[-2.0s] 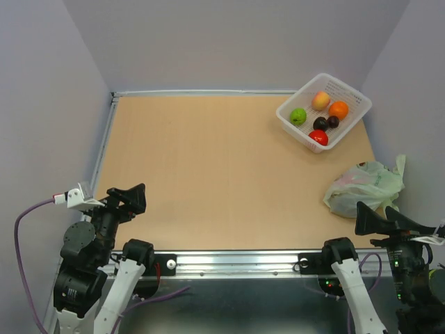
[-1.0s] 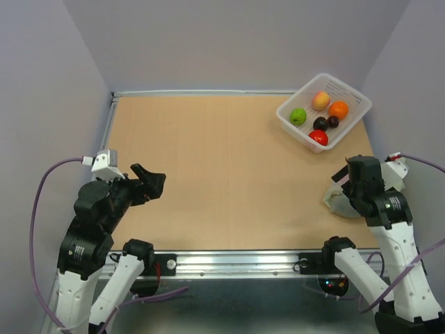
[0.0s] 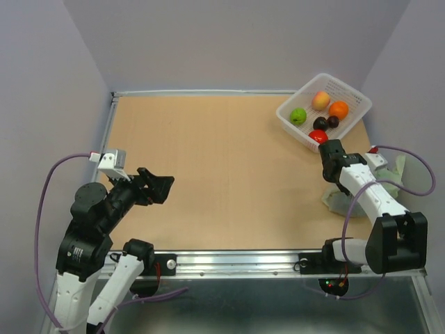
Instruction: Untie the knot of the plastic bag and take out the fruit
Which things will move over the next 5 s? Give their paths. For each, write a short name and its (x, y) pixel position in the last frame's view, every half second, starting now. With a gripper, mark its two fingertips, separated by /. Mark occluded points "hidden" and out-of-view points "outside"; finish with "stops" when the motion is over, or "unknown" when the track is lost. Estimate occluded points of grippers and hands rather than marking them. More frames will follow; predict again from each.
light green plastic bag: (363, 189) (320, 195) (273, 194) (237, 188) (237, 188) (237, 188) (237, 186) stops
robot's left gripper: (152, 174)/(174, 175) (164, 154)/(185, 153) (162, 157)/(183, 155) (164, 166)/(185, 163) (199, 170)/(219, 173) (227, 173)/(248, 177) (238, 172)/(242, 173) (237, 170)/(237, 170) (196, 151)/(196, 151) (222, 164)/(241, 161) (238, 172)/(247, 171)
robot's right gripper: (354, 188)/(354, 188) (308, 192)/(308, 192) (233, 179)/(233, 179) (209, 165)/(227, 156) (256, 166)/(276, 161) (265, 181)/(285, 176) (252, 193)/(268, 185) (250, 185)/(250, 185) (262, 180)/(262, 180) (258, 180)/(258, 180) (256, 180)/(256, 180)

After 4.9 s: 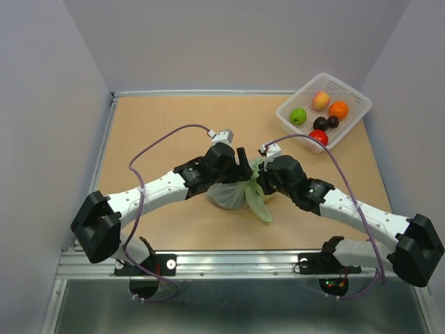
light green plastic bag: (241, 186) (237, 183) (227, 168) (212, 165) (218, 169) (218, 168) (220, 160) (223, 151) (224, 149) (225, 149) (225, 153)
robot's left gripper: (233, 173)/(251, 171) (238, 165)/(238, 165) (193, 142)/(193, 142) (182, 138)/(182, 138) (195, 141)/(195, 141) (188, 146)/(188, 146) (179, 135)/(179, 135) (179, 117)/(184, 115) (192, 136)/(212, 133) (212, 135)/(234, 130) (216, 138)/(233, 134)
robot's right gripper: (257, 179)/(257, 179) (257, 177)/(257, 177) (270, 163)/(270, 163) (255, 161)/(272, 154) (225, 158)/(237, 148) (234, 155)/(234, 155) (279, 119)/(279, 119) (278, 138)/(278, 138) (273, 146)/(273, 146) (272, 150)/(272, 150) (272, 150)/(272, 150)

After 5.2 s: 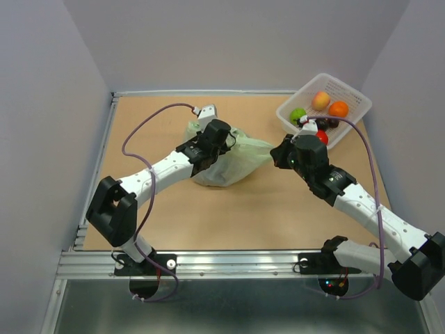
light green plastic bag: (225, 154) (224, 153) (216, 157) (216, 160) (218, 159) (227, 155) (228, 155) (227, 157) (224, 158) (224, 156) (225, 155)
red dragon fruit: hidden hidden (207, 153) (207, 156) (211, 157) hidden (219, 152) (217, 153) stops
robot's left gripper: (221, 142)/(221, 142) (196, 145)/(196, 145) (179, 174)/(179, 174) (180, 176)/(180, 176) (176, 177)/(176, 177) (170, 171)/(171, 170) (166, 135)/(192, 135) (195, 146)/(217, 154) (158, 152)/(176, 149) (172, 144)/(175, 143) (170, 148)/(173, 147)
robot's right gripper: (272, 150)/(272, 150) (279, 153)/(279, 153) (255, 144)/(276, 140) (214, 160)/(229, 144) (249, 150)/(255, 146) (266, 137)/(266, 137) (256, 146)/(256, 146) (253, 149)/(253, 149) (272, 146)/(272, 146) (254, 145)/(268, 142) (243, 128)/(255, 124)

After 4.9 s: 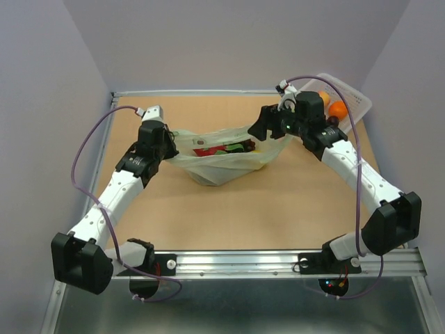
light green plastic bag: (225, 154) (226, 157) (224, 158) (222, 167) (221, 170) (222, 171) (228, 163) (231, 159) (231, 160) (231, 168) (232, 168)
red dragon fruit: (214, 151) (214, 154) (214, 154) (215, 153) hidden (221, 154) stops
yellow lemon: (255, 156) (254, 157) hidden hidden hidden (248, 167) hidden hidden hidden (251, 164) (251, 164)
small bunch of dark grapes: (244, 148) (244, 150) hidden hidden hidden hidden (241, 146) (241, 148) (240, 150) (238, 154) (238, 154)
robot's left gripper: (170, 145)/(173, 145) (170, 153)/(173, 152) (174, 157)/(177, 156) (181, 166)/(189, 162) (178, 167)/(192, 161) (178, 168)/(195, 163) (188, 181)/(205, 178) (188, 182)/(205, 178) (187, 178)/(204, 175) (186, 177)/(203, 173) (184, 176)/(201, 172)
robot's right gripper: (247, 131)/(261, 126) (237, 130)/(246, 125) (221, 191)/(229, 187) (218, 210)/(226, 203) (215, 168)/(229, 151) (225, 163)/(236, 149) (232, 136)/(233, 136) (233, 128)/(246, 124) (243, 122)/(255, 116) (267, 173)/(269, 173) (263, 173)/(278, 171)

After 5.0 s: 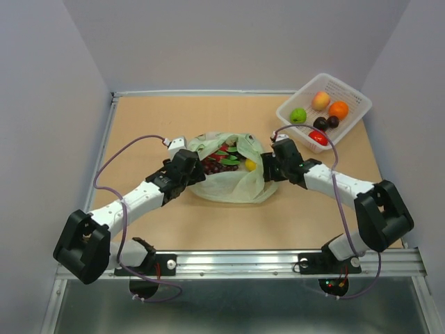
light green plastic bag: (232, 168) (231, 168) (230, 168) (229, 168) (229, 168) (220, 175) (223, 170) stops
large bunch of red grapes: (219, 168) (218, 167) (216, 166) (215, 168) (214, 169) (222, 173) (237, 128) (275, 102) (313, 102) (320, 114) (321, 115)
yellow lemon: (251, 164) (250, 165) (249, 165) hidden hidden hidden (243, 176) (243, 176) (243, 176) hidden (242, 177)
small bunch of dark grapes: (238, 154) hidden hidden hidden hidden hidden (232, 168) stops
robot's left gripper: (184, 176)/(201, 172) (184, 176)/(200, 172) (189, 175)/(194, 174) (191, 176)/(195, 175) (190, 177)/(191, 177) (183, 171)/(184, 171) (186, 161)/(186, 161) (190, 158)/(190, 158) (192, 161)/(192, 161) (195, 158)/(196, 158) (194, 158)/(194, 158)
robot's right gripper: (264, 175)/(277, 173) (231, 146)/(245, 138) (209, 161)/(218, 156) (200, 173)/(211, 166) (207, 173)/(208, 173) (216, 169)/(217, 168) (213, 130)/(215, 129) (295, 83)/(297, 83) (308, 93)/(327, 101) (265, 86)/(286, 87) (213, 160)/(226, 153)

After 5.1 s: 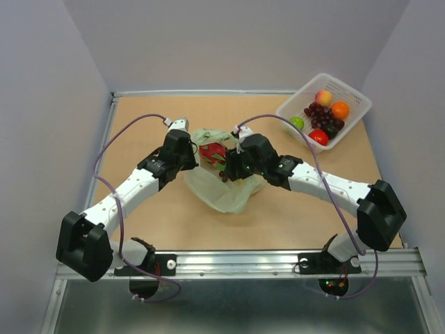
light green plastic bag: (225, 170) (234, 173) (233, 174) (232, 174) (232, 174) (232, 173) (231, 169) (227, 165) (224, 167) (224, 168) (226, 170)
red dragon fruit: (215, 154) (220, 157) (221, 157) (220, 157) (220, 158) (219, 156) (220, 151) (219, 155) (227, 139) (286, 103) (316, 109)
robot's left gripper: (194, 159)/(194, 159) (199, 167)/(199, 167) (204, 169)/(204, 169) (205, 167)/(205, 167) (202, 169)/(202, 169) (201, 168)/(201, 168) (200, 161)/(200, 161) (190, 150)/(190, 150) (191, 150)/(191, 150) (190, 156)/(190, 156) (189, 160)/(189, 160)
robot's right gripper: (225, 171)/(235, 167) (258, 186)/(274, 184) (227, 162)/(242, 154) (217, 167)/(225, 160) (216, 171)/(222, 166) (216, 172)/(216, 172) (219, 163)/(219, 163) (228, 180)/(228, 180) (227, 157)/(227, 157) (278, 111)/(278, 111) (308, 117)/(308, 117)

